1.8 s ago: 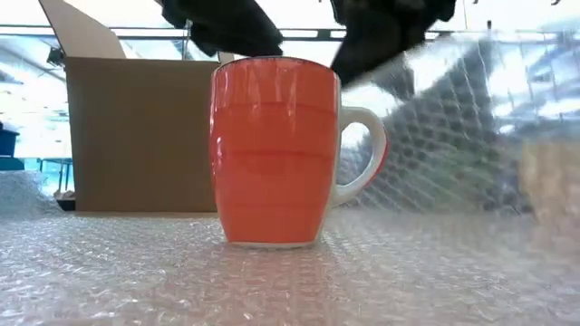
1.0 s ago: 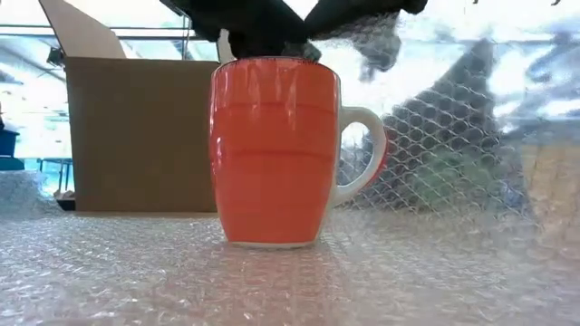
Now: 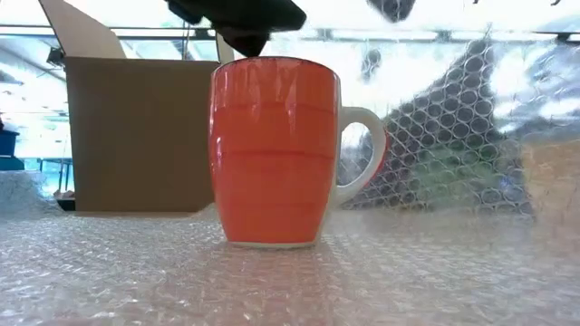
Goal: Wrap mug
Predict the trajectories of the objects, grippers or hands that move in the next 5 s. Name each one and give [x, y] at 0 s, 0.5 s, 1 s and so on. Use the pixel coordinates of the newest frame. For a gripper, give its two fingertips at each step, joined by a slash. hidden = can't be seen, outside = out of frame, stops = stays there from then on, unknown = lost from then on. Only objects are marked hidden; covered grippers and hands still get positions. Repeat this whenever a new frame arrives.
orange mug: [283, 151] [276, 152] [269, 153] [266, 154] [265, 154] [265, 155] [270, 156] [270, 157] [264, 158] [259, 158] [257, 159]
clear bubble wrap sheet: [348, 206] [336, 216] [324, 226] [317, 232] [316, 232] [315, 231] [279, 222] [251, 220] [234, 223] [217, 226] [208, 225]
left gripper: [304, 20]/[253, 58] [288, 56]/[254, 80] [272, 92]/[254, 103] [263, 113]/[255, 116] [262, 113]/[254, 116] [262, 113]/[254, 116] [275, 117]/[266, 120] [281, 117]/[272, 120] [280, 114]/[271, 117] [279, 110]/[270, 113] [266, 49]/[257, 54]
right gripper: [355, 0]/[395, 21] outside outside outside outside [578, 216]/[578, 205] [472, 164]/[482, 167] [385, 118]/[415, 138] [328, 85]/[384, 121] [272, 53]/[353, 105] [275, 58]/[353, 110]

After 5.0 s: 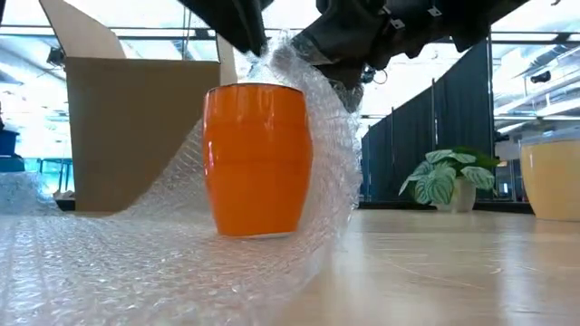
orange mug: [257, 159] [256, 160] [301, 160] [323, 166] [335, 165] [348, 165] [359, 168] [365, 167] stops
clear bubble wrap sheet: [208, 225] [223, 226] [319, 212] [323, 215] [308, 223] [339, 221] [360, 218] [352, 224] stops
left gripper: [266, 49]/[257, 54] [184, 74]/[164, 74] [241, 126]/[226, 134] [273, 136]/[263, 145] [297, 107]/[290, 114] [318, 100]/[312, 106] [337, 106]/[330, 112] [353, 108]/[346, 113] [355, 92]/[349, 99] [355, 89]/[348, 97] [346, 92]/[340, 100]
right gripper: [275, 58]/[353, 110] [270, 62]/[348, 110] [269, 64]/[333, 113] [291, 101]/[331, 132] [327, 136]/[347, 148] [339, 140]/[355, 151] [353, 146]/[365, 154] [368, 141]/[377, 144] [367, 112]/[375, 115] [366, 106]/[374, 109] [363, 97]/[370, 101]

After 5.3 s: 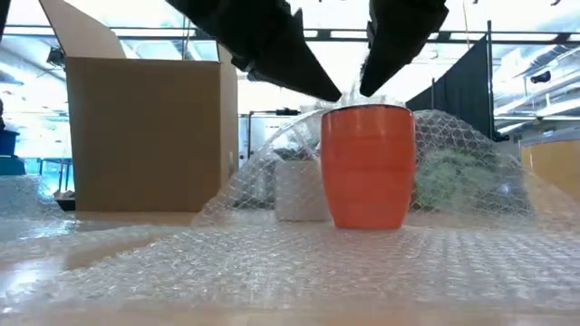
clear bubble wrap sheet: [351, 227] [351, 227] [351, 227] [350, 227] [349, 226] [351, 227] [352, 229] [353, 229] [362, 235] [364, 235] [367, 235]
left gripper: [341, 94]/[334, 101] [350, 81]/[342, 89] [362, 96]/[354, 102] [362, 100]/[355, 107] [360, 93]/[355, 99] [338, 97]/[332, 104] [315, 101]/[309, 108] [318, 97]/[311, 105] [296, 83]/[291, 90] [305, 98]/[299, 106] [302, 94]/[295, 102]
right gripper: [361, 91]/[368, 96] [357, 100]/[365, 105] [352, 88]/[360, 93] [358, 83]/[368, 90] [373, 141]/[384, 145] [367, 124]/[379, 130] [361, 107]/[375, 116] [334, 93]/[342, 98] [368, 136]/[379, 139] [356, 115]/[365, 119] [353, 114]/[362, 118]

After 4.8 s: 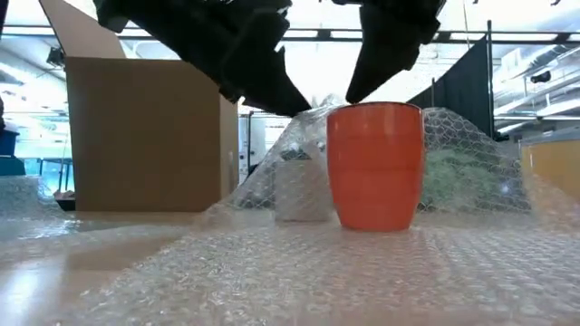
orange mug: [375, 167] [374, 165] [372, 165] [369, 166] [366, 166] [362, 166] [358, 166] [357, 166] [357, 167] [361, 166] [365, 166]
clear bubble wrap sheet: [364, 235] [372, 233] [374, 232] [374, 232] [375, 232] [375, 232] [376, 232] [379, 231] [382, 230] [386, 229] [388, 228]
left gripper: [313, 110]/[305, 119] [281, 61]/[275, 68] [277, 53]/[271, 60] [279, 55]/[274, 62] [281, 57]/[276, 65] [278, 82]/[272, 90] [272, 106]/[267, 114] [259, 122]/[254, 130] [258, 138]/[253, 146] [292, 142]/[288, 153] [302, 124]/[297, 133]
right gripper: [346, 99]/[353, 103] [367, 145]/[378, 148] [369, 154]/[380, 157] [365, 155]/[376, 158] [361, 156]/[372, 158] [335, 124]/[344, 127] [319, 102]/[328, 108] [335, 120]/[344, 125] [350, 136]/[360, 139] [350, 124]/[360, 128] [347, 119]/[357, 124]

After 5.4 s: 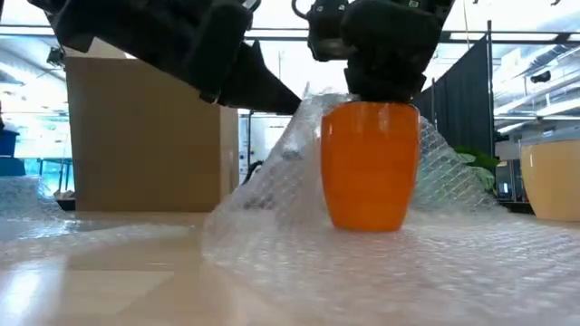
clear bubble wrap sheet: [390, 227] [389, 227] [389, 227] [388, 228] [384, 229] [374, 232] [368, 233] [369, 233] [369, 233] [380, 231] [399, 228]
left gripper: [311, 109]/[305, 117] [316, 97]/[311, 106] [322, 86]/[317, 95] [335, 49]/[330, 58] [339, 29]/[334, 37] [317, 79]/[311, 85] [303, 106]/[296, 112] [295, 77]/[289, 84] [276, 80]/[271, 88] [284, 133]/[279, 141] [318, 147]/[312, 157]
right gripper: [367, 154]/[378, 157] [359, 136]/[369, 140] [350, 118]/[360, 123] [347, 110]/[357, 116] [355, 115]/[365, 120] [360, 116]/[370, 120] [343, 111]/[352, 116] [347, 133]/[357, 137] [346, 137]/[357, 140] [342, 129]/[354, 133] [362, 149]/[373, 152]

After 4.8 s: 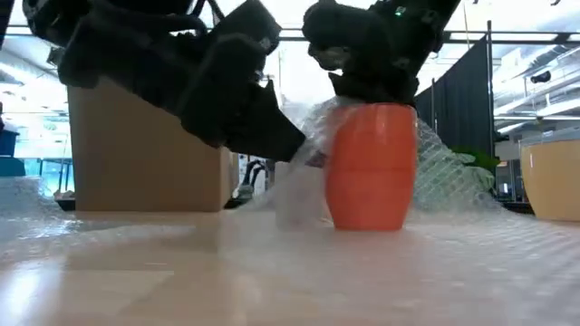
orange mug: [371, 167] [367, 166] [363, 166] [363, 166] [363, 166] [362, 166] [357, 166] [351, 167] stops
clear bubble wrap sheet: [397, 228] [401, 227] [406, 225] [403, 226] [400, 227] [394, 229] [377, 230] [368, 232] stops
left gripper: [327, 157]/[322, 168] [304, 132]/[299, 142] [282, 108]/[275, 116] [291, 108]/[284, 117] [300, 109]/[293, 117] [302, 96]/[295, 105] [279, 48]/[272, 60] [253, 62]/[246, 71] [197, 29]/[190, 37] [129, 28]/[118, 36] [164, 40]/[151, 49]
right gripper: [366, 157]/[377, 159] [357, 138]/[368, 142] [348, 119]/[359, 124] [347, 128]/[358, 133] [346, 137]/[358, 142] [348, 147]/[359, 151] [352, 146]/[362, 149] [330, 90]/[339, 95] [328, 51]/[336, 57] outside [417, 244]/[485, 249]

